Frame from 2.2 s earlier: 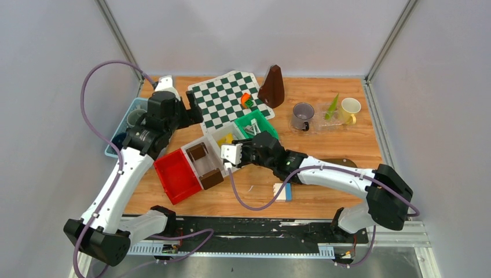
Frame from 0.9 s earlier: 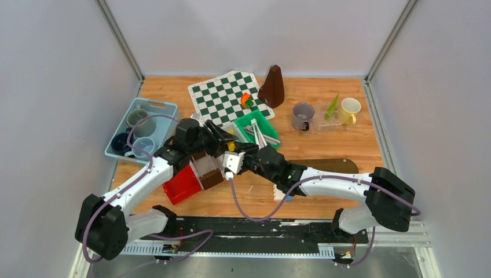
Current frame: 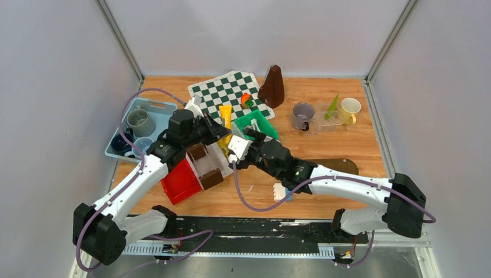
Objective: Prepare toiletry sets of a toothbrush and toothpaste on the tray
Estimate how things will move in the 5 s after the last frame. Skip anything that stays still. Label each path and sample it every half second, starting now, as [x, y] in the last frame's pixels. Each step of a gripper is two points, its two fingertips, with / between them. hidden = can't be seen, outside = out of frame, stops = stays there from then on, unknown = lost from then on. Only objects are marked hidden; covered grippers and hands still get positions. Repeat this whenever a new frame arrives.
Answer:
yellow toothpaste tube: [226, 121] [233, 120] [250, 124] [259, 125] [271, 118] [285, 108] [301, 99] [324, 98] [325, 105] hidden hidden
robot's left gripper: [230, 132]/[230, 132] [233, 132]/[233, 132] [248, 137]/[248, 138] [256, 138]/[257, 138] [257, 135]/[259, 138] [240, 121]/[256, 134] [181, 93]/[207, 97] [155, 109]/[181, 108] [147, 108]/[173, 105] stops
robot's right gripper: [233, 150]/[243, 130] [253, 123]/[271, 110] [257, 117]/[269, 112] [260, 112]/[266, 111] [266, 113]/[266, 113] [284, 102]/[285, 102] [310, 85]/[311, 85] [334, 81]/[336, 81] [335, 84]/[336, 85] [333, 88]/[334, 89] [330, 93]/[331, 93]

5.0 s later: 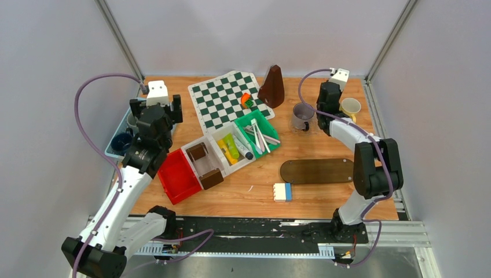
robot's left gripper: [144, 107]/[171, 104] [144, 106]/[170, 103] [142, 106]/[169, 103] [140, 107]/[167, 103] [146, 110]/[171, 107] [157, 118]/[181, 116] [160, 128]/[184, 125] [162, 135]/[186, 133] stops
robot's right gripper: [330, 92]/[331, 93] [328, 97]/[329, 98] [322, 98]/[332, 102] [319, 78]/[340, 85] [335, 97]/[359, 105] [321, 124]/[343, 126] [298, 122]/[314, 123] [271, 123]/[282, 123] [257, 126]/[263, 124] stops

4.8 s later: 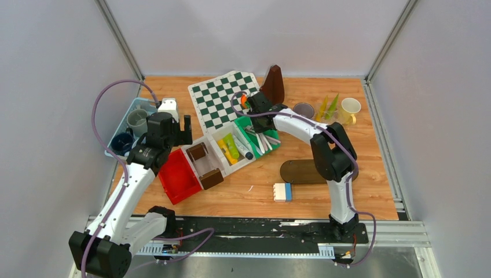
white toothbrush: [262, 134] [264, 136] [264, 136] [263, 136] [265, 131] [266, 131] [274, 118] [279, 119] [278, 116] [268, 120] [273, 128]
robot's left gripper: [164, 133]/[187, 132] [165, 132]/[188, 132] [165, 132]/[188, 132] [165, 132]/[189, 132] [173, 131]/[195, 132] [210, 129]/[230, 134] [246, 127]/[264, 135] [268, 128]/[280, 134] [278, 130]/[278, 130] [263, 132]/[263, 132] [264, 140]/[264, 140]
robot's right gripper: [259, 129]/[260, 128] [258, 128]/[260, 127] [258, 129]/[260, 128] [259, 129]/[260, 129] [259, 121]/[260, 120] [261, 115]/[262, 115] [274, 107]/[275, 107] [279, 109]/[280, 109] [278, 109]/[280, 109] [278, 110]/[291, 109] [291, 118]/[300, 116]

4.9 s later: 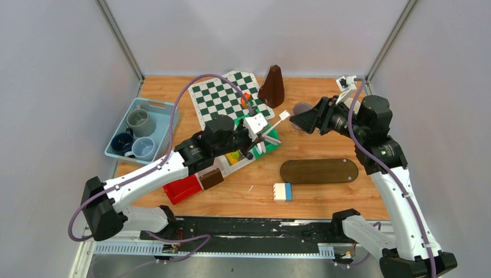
white toothbrush: [272, 127] [275, 133] [279, 133] [284, 130] [295, 125] [325, 119] [350, 116] [353, 113] [352, 110] [350, 111] [348, 111]
robot's left gripper: [264, 138]/[264, 138] [266, 143]/[266, 143] [268, 145]/[268, 145] [265, 139]/[269, 149] [244, 116]/[258, 137] [187, 101]/[211, 111] [166, 107]/[192, 112] [160, 105]/[187, 110] stops
robot's right gripper: [291, 117]/[300, 115] [290, 120]/[297, 118] [289, 124]/[293, 123] [293, 122]/[294, 122] [310, 115]/[313, 116] [342, 110]/[345, 111] [367, 111]/[369, 114] [370, 107]/[372, 109] [369, 104]/[371, 107] [369, 103]/[370, 106] [364, 105]/[366, 107]

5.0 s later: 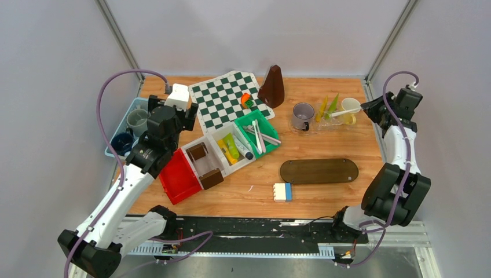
white toothbrush: [348, 111] [345, 112] [344, 112] [342, 112] [339, 114] [337, 116] [334, 117] stops
robot's right gripper: [364, 105]/[366, 107] [359, 111]/[361, 113] [358, 108]/[360, 110] [354, 107]/[356, 109] [353, 106]/[355, 109] [352, 106]/[355, 109] [355, 108]/[358, 111] [357, 105]/[365, 112] [349, 109]/[356, 116] stops

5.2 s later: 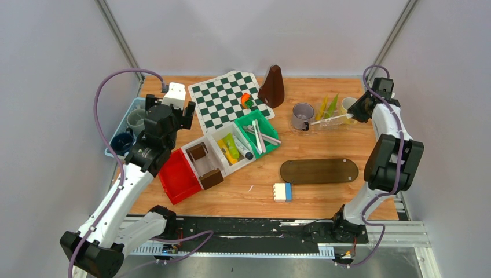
robot's right gripper: [351, 112]/[354, 115] [356, 110]/[360, 113] [360, 110]/[364, 114] [357, 110]/[361, 114] [355, 111]/[358, 115] [353, 107]/[363, 116] [350, 101]/[365, 112] [294, 110]/[310, 113] [265, 131]/[274, 131] [261, 139]/[266, 139] [262, 143]/[265, 143]

